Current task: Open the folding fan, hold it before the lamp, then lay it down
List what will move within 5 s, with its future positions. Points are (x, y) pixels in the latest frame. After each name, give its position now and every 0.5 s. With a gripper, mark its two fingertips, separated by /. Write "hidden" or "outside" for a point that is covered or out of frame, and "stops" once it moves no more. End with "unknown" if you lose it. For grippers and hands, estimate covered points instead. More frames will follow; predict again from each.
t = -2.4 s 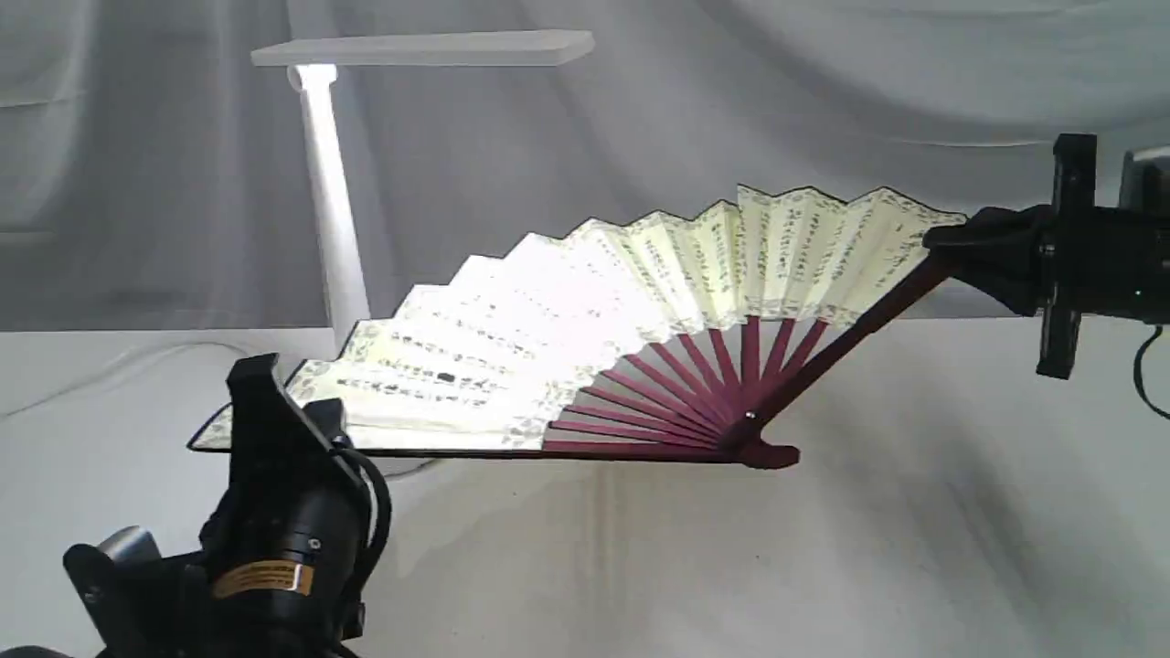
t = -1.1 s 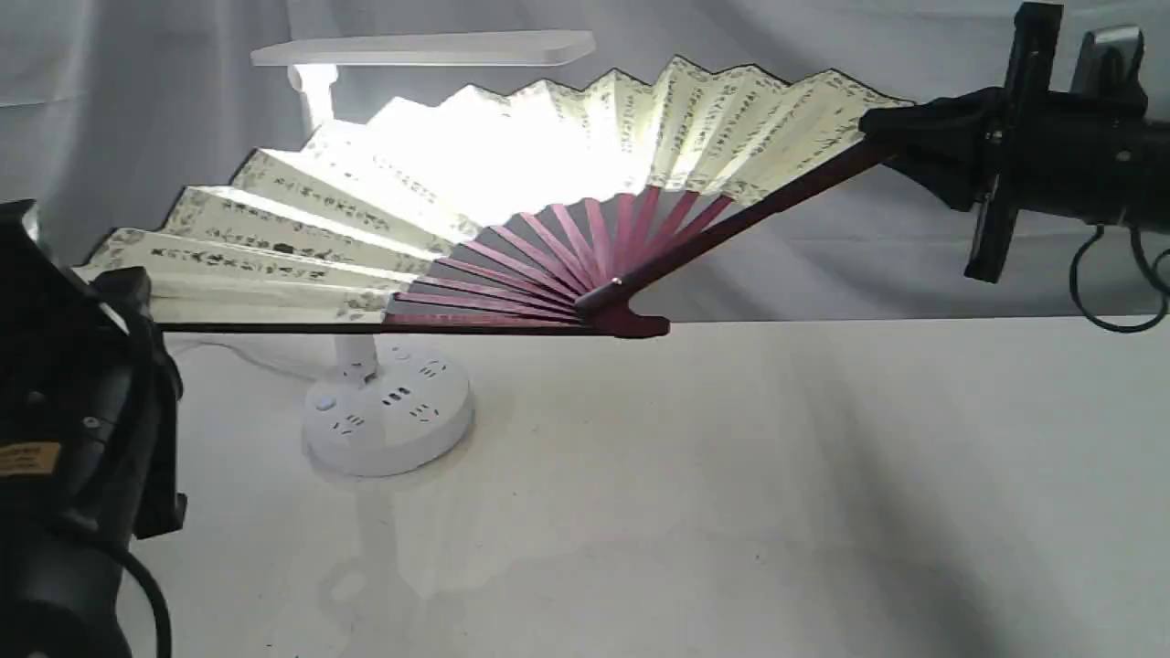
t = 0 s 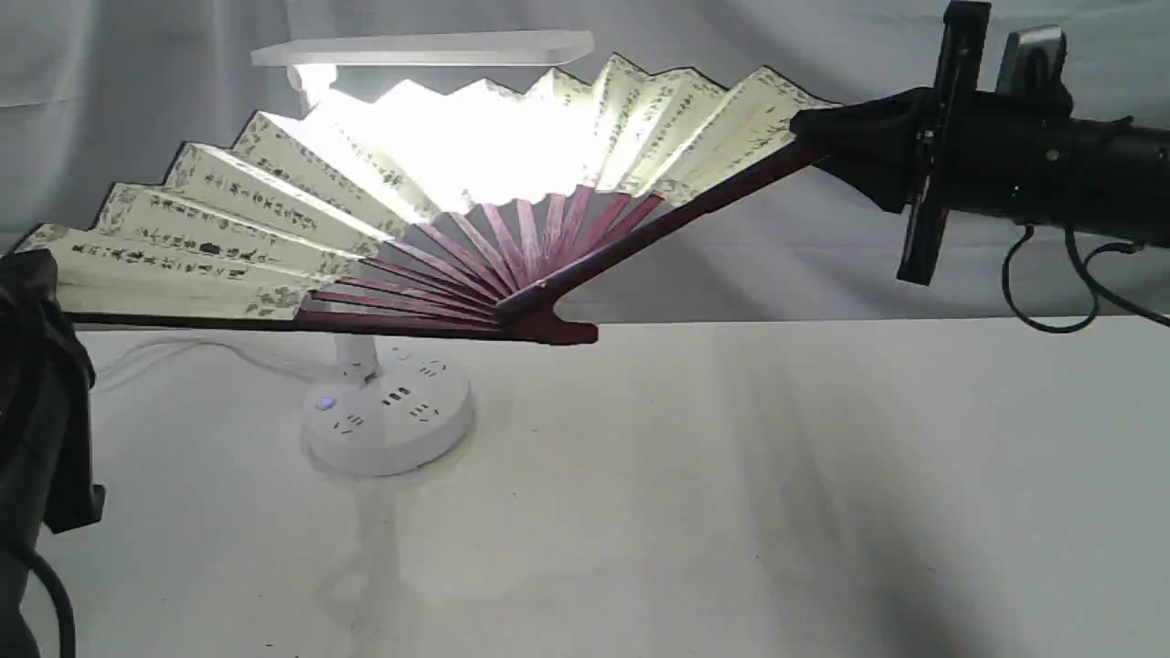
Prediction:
paper folding fan with dark red ribs: (435, 214) (434, 214) (432, 214) (431, 214) (431, 214) (447, 225) (524, 283) (601, 340) (724, 377) (796, 424) (816, 462)
robot's left gripper: (31, 271)/(29, 268) (31, 271)/(29, 268) (32, 271)/(30, 268) (28, 269)/(26, 266) (28, 269)/(26, 266) (39, 275)/(37, 272) (141, 339)/(140, 336) (256, 376)/(255, 373) (389, 385)/(389, 382) (489, 396)/(489, 394) (516, 433)/(516, 430)
robot's right gripper: (796, 127)/(795, 139) (792, 127)/(791, 140) (792, 127)/(791, 140) (792, 127)/(791, 140) (792, 127)/(791, 140) (792, 128)/(791, 141) (792, 179)/(793, 192) (882, 259)/(883, 271) (1005, 337)/(1005, 350) (1091, 397)/(1090, 410) (1088, 423)/(1088, 436)

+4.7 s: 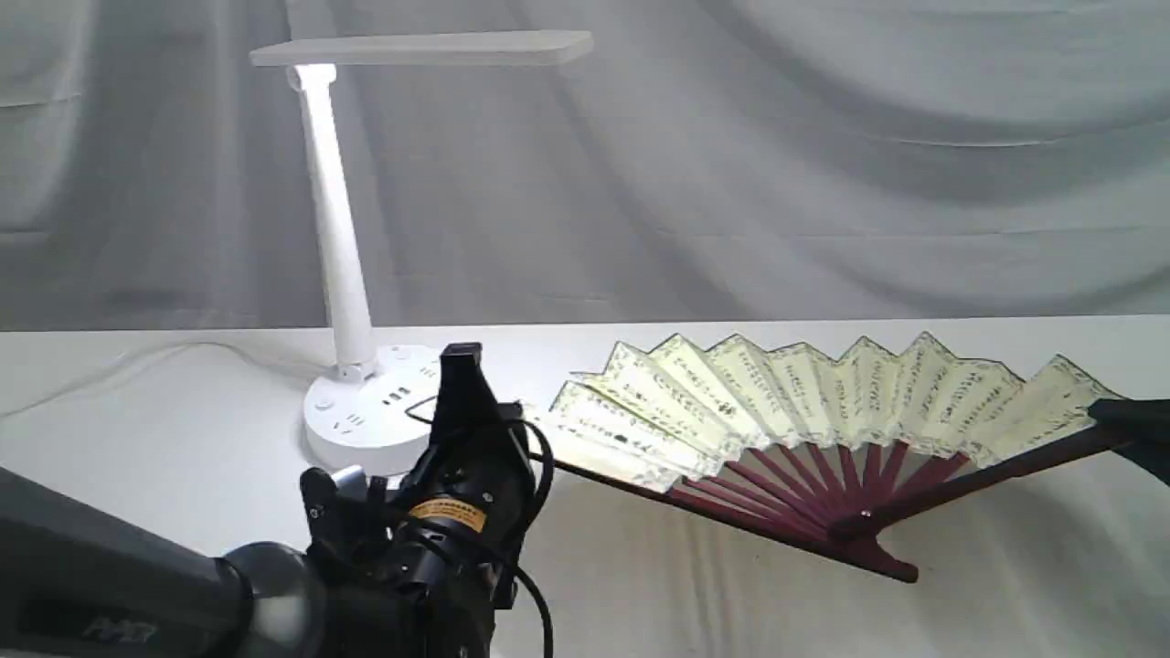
paper folding fan with dark red ribs: (815, 446) (817, 472) (813, 496) (814, 510) (814, 507) (815, 505) (822, 521) (826, 530) stops
robot's left gripper: (512, 420)/(511, 417) (517, 438)/(516, 431) (517, 468)/(516, 461) (523, 490)/(521, 467) (523, 519)/(522, 484) (510, 541)/(527, 462) (452, 517)/(491, 446) (445, 524)/(503, 462) (373, 547)/(419, 514) (204, 626)/(253, 613) outside
robot's right gripper: (1091, 412)/(1091, 426) (1089, 430)/(1089, 443) (1091, 457)/(1092, 470) (1091, 471)/(1093, 482) (1093, 481)/(1098, 500) (1092, 468)/(1118, 544) (1114, 480)/(1151, 562) (1142, 492)/outside (991, 476)/(1065, 527) (1004, 530)/(1060, 543) (1114, 570)/(1115, 570)

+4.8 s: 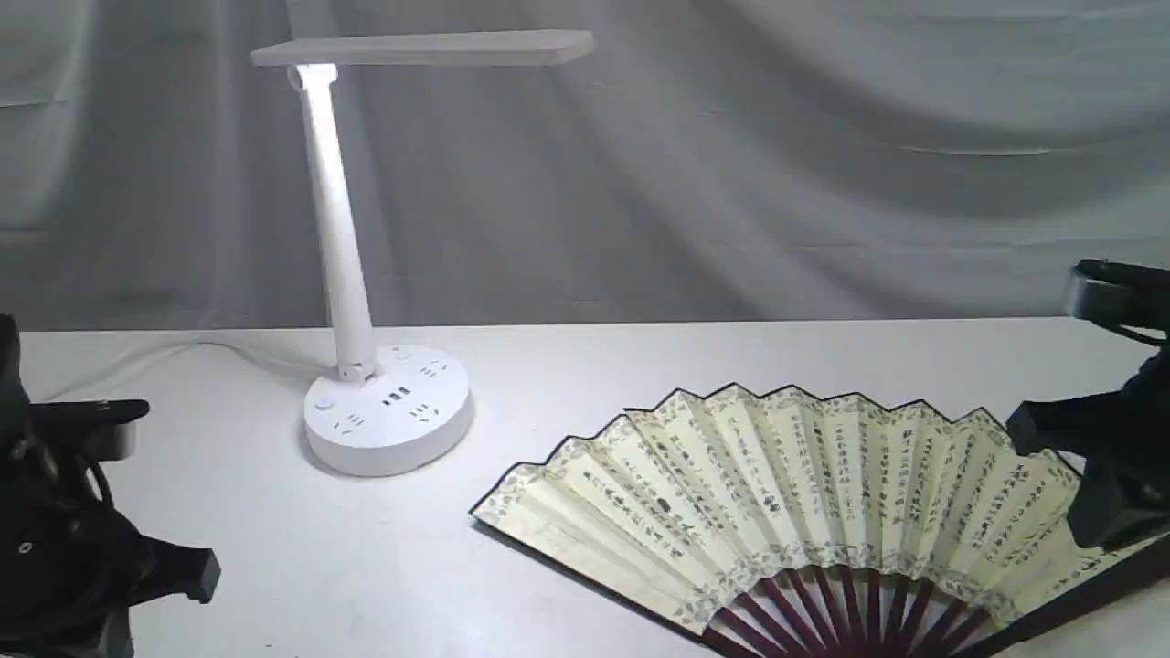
robot's left gripper: outside outside outside (45, 627)/(46, 627) outside outside outside outside outside outside outside
robot's right gripper: (1077, 532)/(1097, 534) (1168, 619)/(1168, 619) outside outside outside outside outside outside outside outside outside

